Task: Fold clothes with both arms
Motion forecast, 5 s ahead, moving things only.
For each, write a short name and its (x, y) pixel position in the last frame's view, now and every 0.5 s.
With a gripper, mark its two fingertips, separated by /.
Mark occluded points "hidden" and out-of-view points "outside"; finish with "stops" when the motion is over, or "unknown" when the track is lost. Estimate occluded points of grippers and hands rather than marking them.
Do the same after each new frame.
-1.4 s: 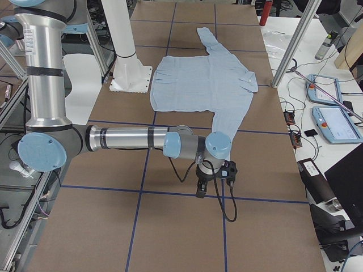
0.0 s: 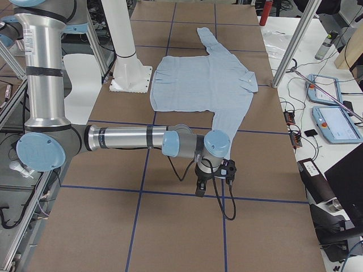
robot's left gripper: outside/(200, 1) outside/(201, 0) outside outside stops
robot's right gripper: (200, 174)/(198, 193) (201, 170)/(199, 190) (204, 165)/(203, 184) (208, 160)/(208, 179) (210, 165)/(210, 183) (213, 164)/(214, 180) (212, 165)/(212, 180) (211, 167)/(210, 182) (209, 168)/(209, 180) (209, 167)/(209, 178) (211, 167)/(210, 177)

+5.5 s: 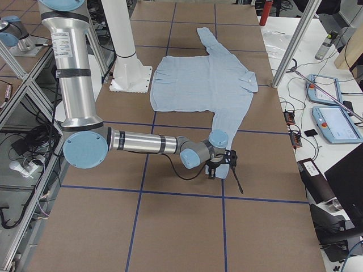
light blue long-sleeved shirt: (206, 88) (206, 88) (206, 88) (206, 88) (206, 88) (206, 87) (205, 86) (205, 84) (204, 83) stops
robot's right gripper: (211, 167)/(210, 177) (210, 169)/(210, 178) (210, 170)/(209, 178) (210, 172)/(209, 175) (212, 170)/(212, 170) (217, 151)/(217, 151) (221, 114)/(221, 114) (217, 84)/(218, 85) (217, 65)/(217, 66) (222, 61)/(222, 61) (226, 58)/(226, 58)

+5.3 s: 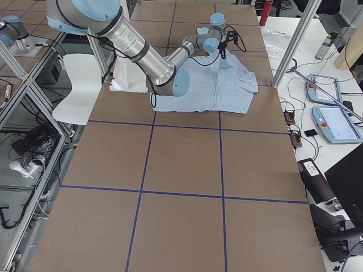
robot's left gripper: outside outside outside outside outside outside/(206, 1) (204, 5)/(204, 9) (201, 17)/(203, 20) (200, 21)/(202, 25) (199, 24)/(200, 28) (198, 25)/(200, 29)
robot's right gripper: (224, 58)/(224, 58) (217, 63)/(217, 63) (213, 53)/(214, 57) (212, 48)/(215, 57) (218, 48)/(220, 57) (218, 55)/(221, 64) (213, 65)/(216, 75) (211, 67)/(215, 77) stops

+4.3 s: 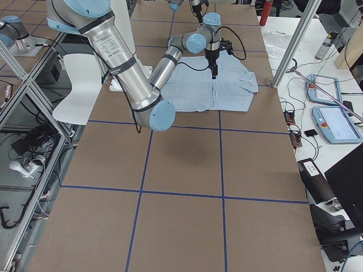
robot's left gripper: (200, 23)/(201, 27) (198, 25)/(200, 28) (198, 26)/(199, 29) (197, 27)/(198, 31) (197, 28)/(197, 31) (196, 28)/(196, 28) (197, 28)/(197, 28) (208, 26)/(208, 26) (219, 31)/(219, 31) (229, 43)/(229, 43) (226, 50)/(226, 50)
robot's right gripper: (210, 69)/(214, 79) (210, 69)/(213, 79) (210, 69)/(213, 79) (210, 70)/(213, 80) (209, 70)/(213, 80) (209, 70)/(213, 80) (209, 72)/(212, 82) (205, 79)/(208, 90) (199, 87)/(201, 98) (196, 92)/(198, 103) (196, 93)/(198, 104)

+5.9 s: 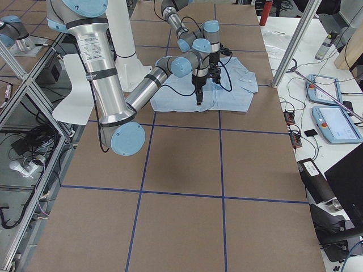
robot's left gripper: (214, 82)/(214, 82) (212, 81)/(215, 83) (210, 74)/(214, 77) (201, 53)/(204, 57) (196, 43)/(199, 47) stops
robot's right gripper: (197, 94)/(198, 105) (197, 94)/(199, 105) (197, 92)/(198, 104) (189, 89)/(189, 100) (170, 92)/(168, 103) (162, 101)/(160, 111) (162, 102)/(161, 113) (159, 103)/(158, 112) (157, 103)/(156, 113) (157, 106)/(156, 115) (157, 108)/(156, 114)

